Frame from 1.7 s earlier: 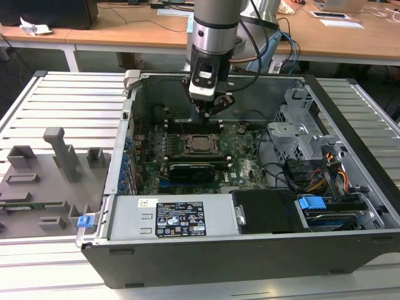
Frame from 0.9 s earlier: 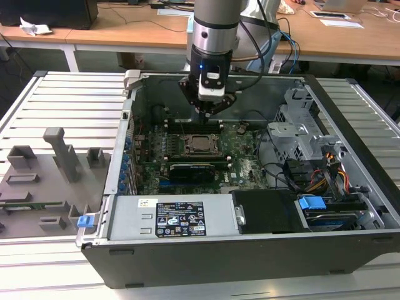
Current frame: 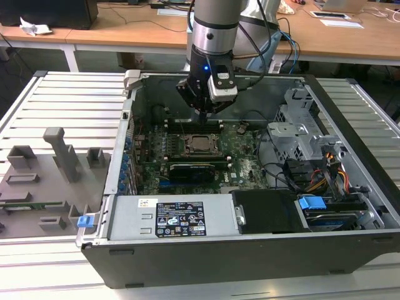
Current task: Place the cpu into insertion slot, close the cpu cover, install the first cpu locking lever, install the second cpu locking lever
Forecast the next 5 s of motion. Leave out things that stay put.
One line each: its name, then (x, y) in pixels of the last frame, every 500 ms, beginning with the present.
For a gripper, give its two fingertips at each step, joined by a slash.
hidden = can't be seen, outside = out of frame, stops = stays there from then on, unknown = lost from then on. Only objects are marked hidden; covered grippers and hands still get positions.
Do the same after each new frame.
gripper: (203, 125)/(203, 125) (203, 125)/(202, 125) (203, 125)/(202, 125) (203, 125)/(202, 125) (203, 125)/(202, 125) (205, 125)/(205, 125) (205, 125)/(205, 125) (198, 126)/(198, 126) (194, 125)/(194, 125) (188, 126)/(188, 126) (182, 126)/(182, 126)

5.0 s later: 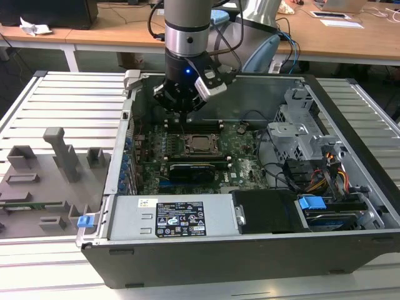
metal cpu locking lever: (182, 128) (182, 128) (182, 128) (182, 128) (182, 128) (182, 128) (184, 128) (189, 128) (197, 129) stops
gripper: (182, 126)/(182, 126) (177, 125)/(177, 125) (176, 124)/(175, 124) (174, 123)/(174, 123) (174, 121)/(174, 121) (174, 121)/(174, 121) (178, 121)/(178, 121) (183, 121)/(182, 121) (188, 121)/(188, 121) (191, 121)/(191, 121) (191, 120)/(191, 120)

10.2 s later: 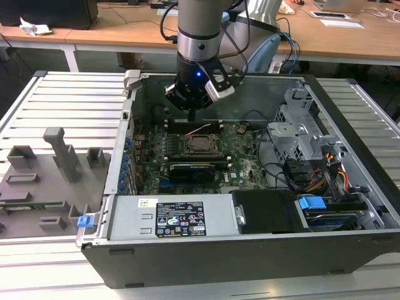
gripper: (191, 121)/(191, 121) (193, 124)/(193, 124) (194, 126)/(194, 126) (196, 127)/(196, 127) (197, 127)/(197, 127) (197, 127)/(197, 127) (200, 126)/(199, 127) (202, 127)/(202, 127) (203, 128)/(203, 128) (205, 130)/(205, 130) (205, 131)/(205, 131)

